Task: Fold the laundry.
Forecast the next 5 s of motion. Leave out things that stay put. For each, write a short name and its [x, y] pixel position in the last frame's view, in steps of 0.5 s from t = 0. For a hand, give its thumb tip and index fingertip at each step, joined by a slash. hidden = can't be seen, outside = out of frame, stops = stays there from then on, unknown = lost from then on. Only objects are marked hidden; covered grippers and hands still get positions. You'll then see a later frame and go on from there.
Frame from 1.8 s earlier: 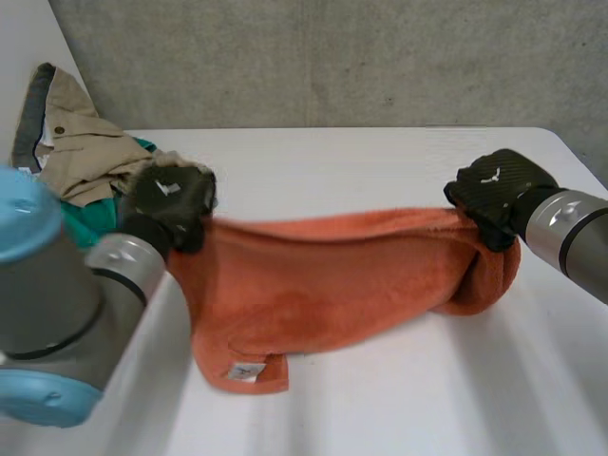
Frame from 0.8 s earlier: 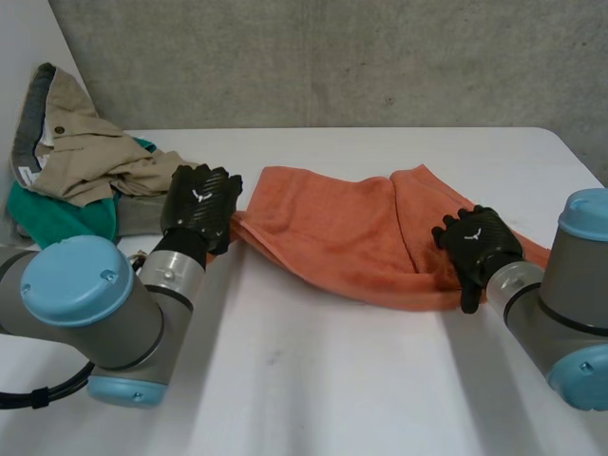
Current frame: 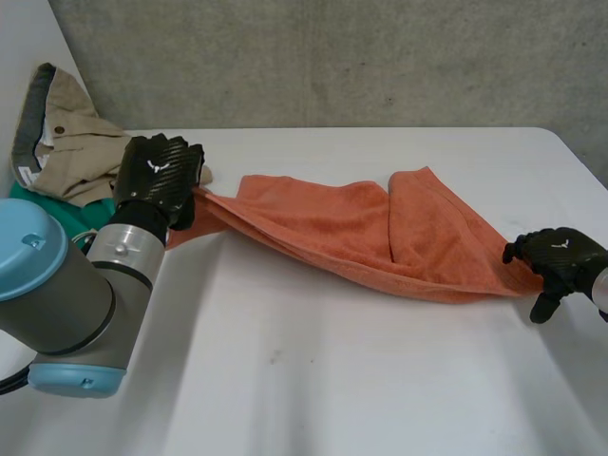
orange towel: [374, 236] [377, 262] [382, 258] [386, 154] [370, 173] [369, 298] [376, 254] [369, 262] [396, 269] [404, 274] [343, 272]
left robot hand: [190, 209]/[197, 187] [175, 273]/[188, 250] [169, 276]/[184, 253] [190, 96]/[197, 75] [188, 193]/[198, 172] [181, 340]/[200, 316] [228, 214]/[237, 195] [231, 222]/[256, 157] [222, 238]/[248, 164] [209, 252]/[235, 171] [190, 253]/[213, 172]
right robot hand: [538, 317]/[507, 257] [577, 330]/[562, 283] [606, 290]/[601, 255] [593, 101]/[576, 70] [571, 187]/[556, 158] [606, 334]/[591, 310] [539, 220]/[523, 199] [558, 265]/[526, 194] outside outside [262, 286]/[249, 267]

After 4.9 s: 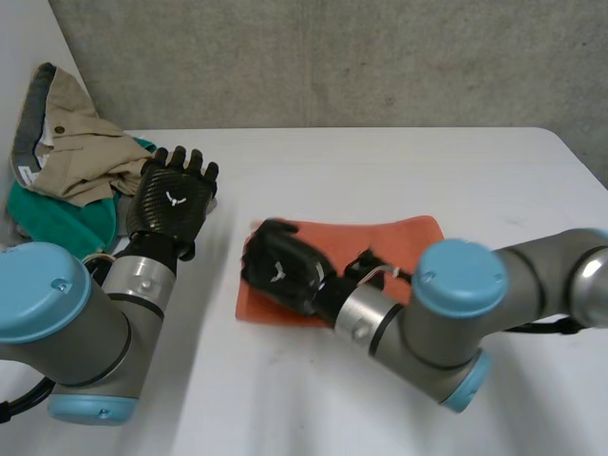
orange towel: [346, 273] [333, 270] [320, 268] [307, 278] [307, 281] [307, 280] [300, 279] [295, 277] [365, 244] [479, 198] [563, 187]
left robot hand: [188, 255]/[212, 174] [197, 247]/[220, 162] [206, 240]/[228, 151] [224, 236]/[243, 140] [256, 299]/[275, 211] [265, 288]/[298, 199] [285, 250]/[334, 149] [299, 253]/[355, 149] [301, 257]/[358, 154] [302, 261]/[360, 158] [308, 270]/[367, 169]
right robot hand: [259, 288]/[246, 270] [275, 277]/[260, 258] [290, 266]/[275, 246] [314, 285]/[286, 231] [352, 297]/[324, 223] [380, 304]/[362, 231] [363, 322]/[352, 245] [335, 325]/[325, 257] [403, 265]/[400, 220] [516, 199]/[522, 177] [602, 195]/[606, 178]

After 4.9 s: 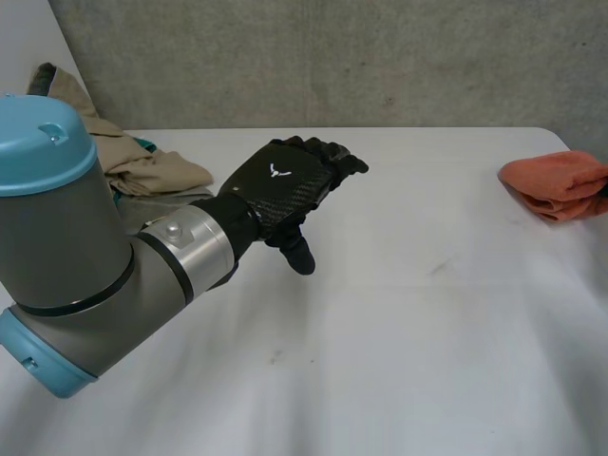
khaki shorts: [91, 151] [91, 151] [91, 151] [92, 152] [100, 152] [113, 152] [123, 152] [134, 130] [222, 167] [326, 268] [331, 269]
green towel: [74, 215] [74, 215] [74, 215] [73, 214] [82, 215] [99, 218] [113, 219] [110, 216] [106, 209] [105, 204] [105, 204]
left robot hand: [308, 270]/[366, 169] [311, 272]/[371, 169] [192, 209]/[228, 139] [107, 188]/[126, 158] [107, 191]/[122, 163] [114, 180]/[126, 137] [119, 171]/[128, 123] [139, 108]/[146, 87] [255, 104]/[279, 51] [319, 232]/[360, 136] [195, 228]/[216, 155]
right robot hand: [602, 195]/[606, 178] outside [402, 285]/[352, 208] [409, 302]/[359, 225] [424, 307]/[378, 231] [442, 299]/[402, 222] [456, 293]/[420, 216] [456, 297]/[420, 221] [471, 288]/[437, 211] [464, 299]/[430, 217] [427, 339]/[388, 259]

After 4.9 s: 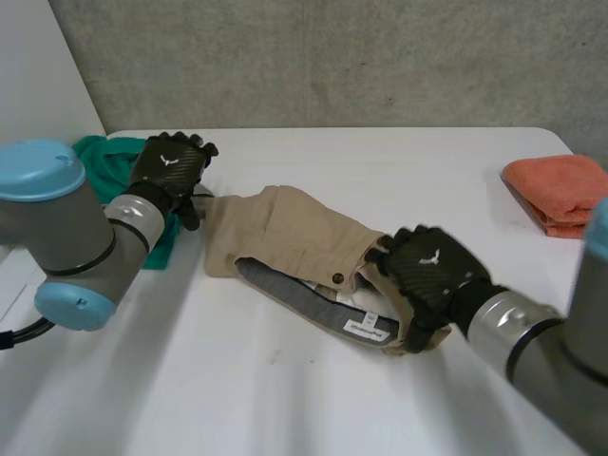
khaki shorts: [323, 267] [362, 276] [427, 283] [425, 283] [423, 282] [423, 275] [423, 267] [372, 134] [349, 181] [340, 257] [339, 260]
left robot hand: [193, 226]/[215, 152] [201, 234]/[220, 165] [239, 259]/[264, 191] [239, 255]/[260, 183] [241, 246]/[258, 175] [254, 216]/[266, 170] [266, 186]/[275, 165] [232, 71]/[239, 51] [236, 202]/[248, 176] [239, 337]/[259, 306] [225, 334]/[241, 306]
right robot hand: [411, 347]/[370, 256] [488, 306]/[460, 267] [539, 265]/[525, 179] [450, 288]/[439, 230] [386, 297]/[377, 262] [422, 249]/[408, 219] [458, 201]/[439, 177] [477, 66]/[465, 40] [460, 191]/[444, 161] [470, 315]/[446, 285] [474, 319]/[448, 278]

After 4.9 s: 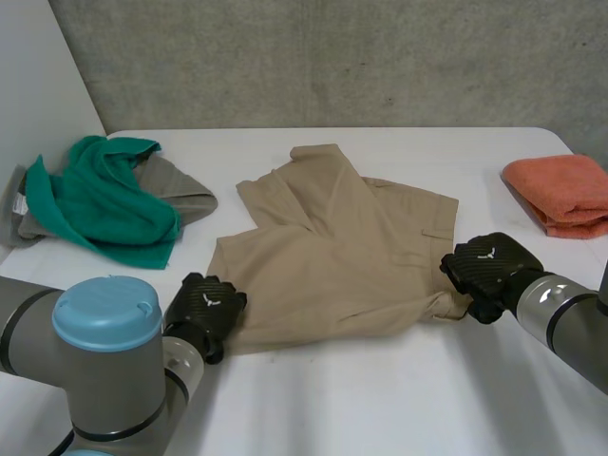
khaki shorts: [338, 259] [343, 262] [338, 265] [333, 273] [325, 301] [322, 312] stops
left robot hand: [224, 342]/[241, 314] [226, 304]/[239, 274] [222, 338]/[237, 311] [222, 347]/[240, 317] [240, 252]/[263, 204] [262, 223]/[286, 177] [264, 226]/[284, 197] [252, 229]/[267, 210] [241, 244]/[254, 226] [230, 258]/[241, 241] [228, 253]/[242, 222]
right robot hand: [473, 310]/[449, 280] [480, 357]/[443, 270] [477, 337]/[449, 280] [473, 324]/[453, 292] [470, 346]/[446, 314] [470, 355]/[446, 324] [473, 356]/[449, 324] stops

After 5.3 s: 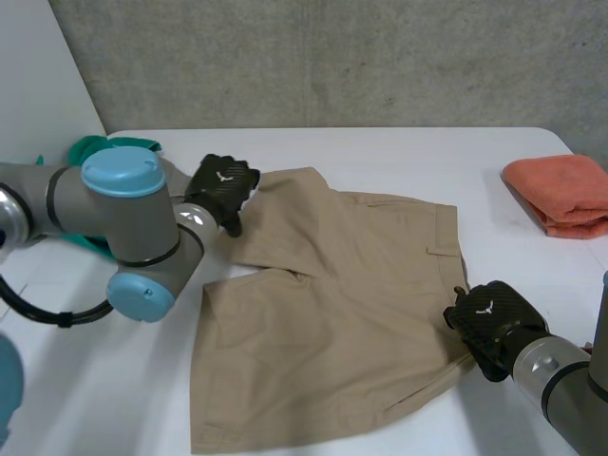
khaki shorts: [323, 308] [322, 306] [320, 305] [324, 310] [336, 324] [349, 316] [362, 272] [387, 268] [415, 277] [382, 284] [359, 288]
left robot hand: [236, 233]/[256, 182] [219, 248]/[231, 217] [221, 323]/[241, 266] [229, 391]/[257, 318] [228, 410]/[255, 363] [240, 373]/[263, 336] [274, 233]/[291, 184] [270, 226]/[289, 162] [254, 262]/[278, 181] [266, 228]/[285, 139] [274, 204]/[290, 110]
right robot hand: [474, 355]/[450, 324] [474, 355]/[450, 324] [468, 337]/[450, 309] [473, 332]/[456, 305] [500, 358]/[473, 329] [508, 338]/[480, 306] [482, 234]/[466, 198] [516, 238]/[501, 203] [568, 277]/[552, 244] [450, 260]/[429, 187] [371, 247]/[346, 147]

